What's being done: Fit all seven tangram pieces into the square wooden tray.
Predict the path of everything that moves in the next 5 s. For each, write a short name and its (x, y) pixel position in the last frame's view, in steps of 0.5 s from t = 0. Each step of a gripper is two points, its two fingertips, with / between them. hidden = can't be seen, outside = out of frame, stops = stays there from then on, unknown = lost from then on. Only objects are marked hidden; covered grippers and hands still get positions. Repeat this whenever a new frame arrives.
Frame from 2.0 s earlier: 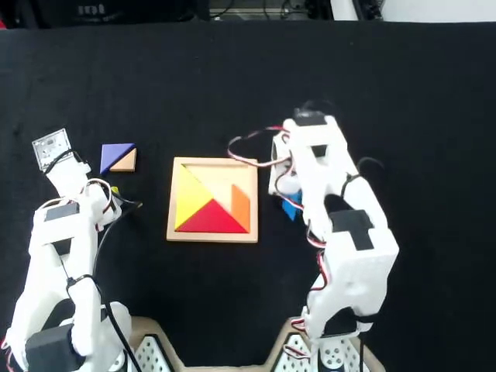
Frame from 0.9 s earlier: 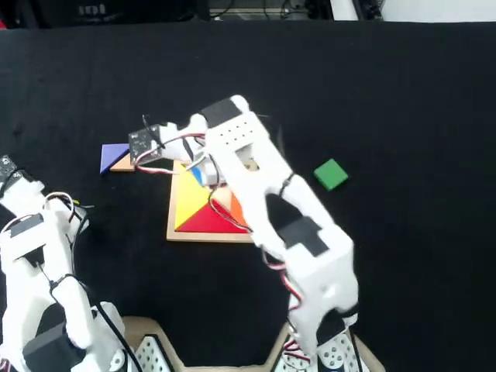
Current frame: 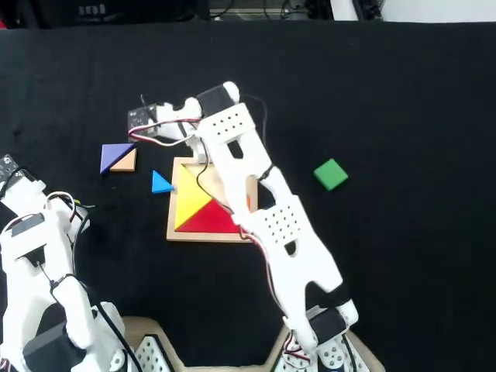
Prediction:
left gripper: (76, 215)/(75, 205) (83, 211)/(83, 202) (115, 202)/(119, 191) (133, 196)/(138, 182) (115, 190)/(120, 173) (121, 189)/(126, 170) (139, 186)/(145, 168) (149, 185)/(155, 168) (153, 185)/(159, 169) (155, 185)/(161, 171) (158, 185)/(166, 173)
right gripper: (212, 159)/(195, 159) (214, 155)/(198, 155) (250, 204)/(238, 199) (272, 215)/(264, 207) (269, 217)/(262, 209) stops

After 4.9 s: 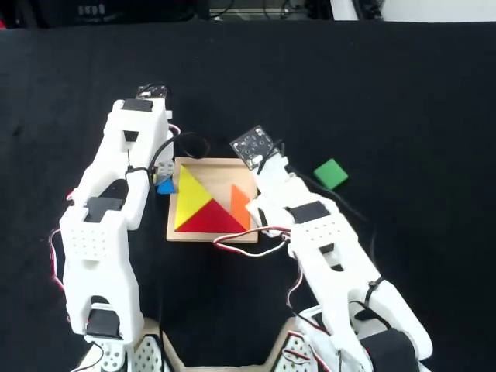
small blue triangle: (165, 186) (179, 188) (179, 189) (179, 189) (179, 189) (169, 190) (169, 195) (175, 207) (180, 213) (184, 219) (188, 220)
square wooden tray: (213, 200) (225, 203) (225, 203) (225, 203) (225, 203) (214, 204) stops
large yellow triangle: (189, 198) (201, 198) (201, 198) (201, 198) (201, 198) (190, 199) stops
large red triangle: (212, 221) (222, 223) (222, 223) (222, 223) (222, 223) (209, 224) stops
orange parallelogram: (241, 208) (251, 213) (251, 213) (251, 213) (251, 213) (239, 214) stops
left gripper: (156, 185)/(163, 172) (169, 186)/(177, 175) (150, 177)/(157, 164) (153, 184)/(160, 168) (156, 186)/(164, 170) (158, 190)/(167, 176) (161, 193)/(169, 184) (168, 201)/(174, 191) (170, 213)/(177, 202) (171, 221)/(179, 209) (165, 214)/(172, 201)
right gripper: (268, 219)/(261, 211) (268, 219)/(261, 211) (275, 216)/(268, 208) (284, 215)/(279, 206) (280, 212)/(274, 205) (267, 214)/(261, 206) (265, 203)/(259, 195) stops

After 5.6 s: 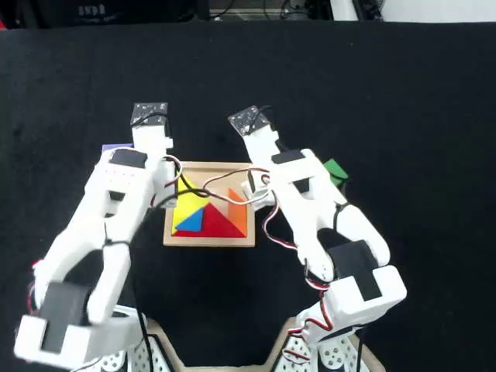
left gripper: (159, 205)/(165, 191) (180, 221)/(188, 208) (201, 236)/(210, 226) (199, 236)/(211, 226) (197, 233)/(210, 222) (196, 232)/(208, 220) (191, 229)/(200, 219) (192, 232)/(202, 222) (192, 235)/(205, 226) (189, 235)/(202, 228) (184, 234)/(197, 227)

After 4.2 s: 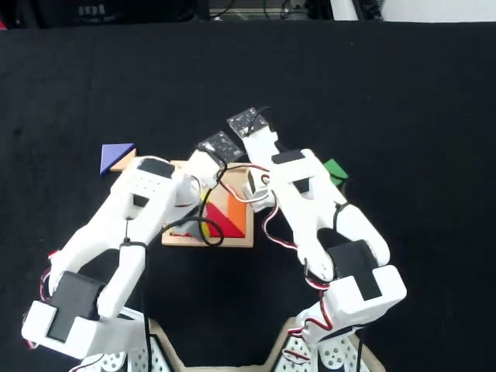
left gripper: (192, 236)/(205, 228) (187, 235)/(200, 227) (182, 234)/(195, 227) (177, 232)/(189, 226) (179, 234)/(190, 227) (179, 233)/(188, 225) (176, 212)/(187, 207) (180, 191)/(192, 189) (189, 180)/(203, 179) (182, 172)/(196, 169) (163, 166)/(178, 160)

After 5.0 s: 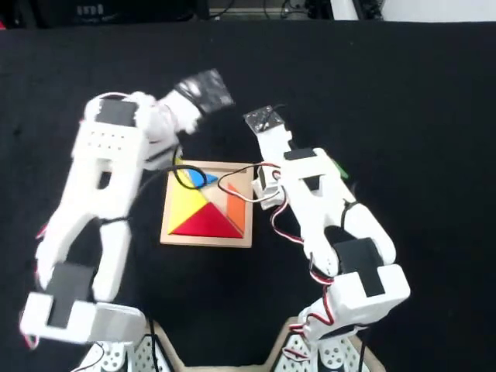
left gripper: (163, 166)/(178, 160) (145, 185)/(157, 178) (128, 203)/(135, 195) (118, 215)/(122, 205) (118, 215)/(122, 205) (122, 215)/(126, 205) stops
right gripper: (270, 202)/(264, 194) (250, 193)/(244, 186) (230, 185)/(224, 178) (217, 181)/(210, 174) (214, 184)/(208, 177) (208, 176)/(202, 169) (211, 174)/(205, 167) (228, 188)/(222, 181) (217, 201)/(211, 194) (208, 205)/(202, 198) (216, 202)/(210, 195)

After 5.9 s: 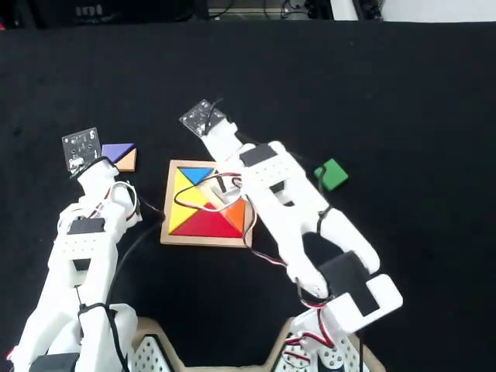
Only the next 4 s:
left gripper: (123, 215)/(128, 205) (114, 199)/(119, 188) (106, 183)/(110, 171) (122, 170)/(132, 157) (132, 166)/(146, 154) (125, 166)/(142, 156) (120, 167)/(139, 160) (119, 170)/(138, 172) (117, 169)/(138, 184)
right gripper: (231, 197)/(225, 190) (247, 185)/(241, 177) (263, 172)/(257, 165) (269, 169)/(263, 161) stops

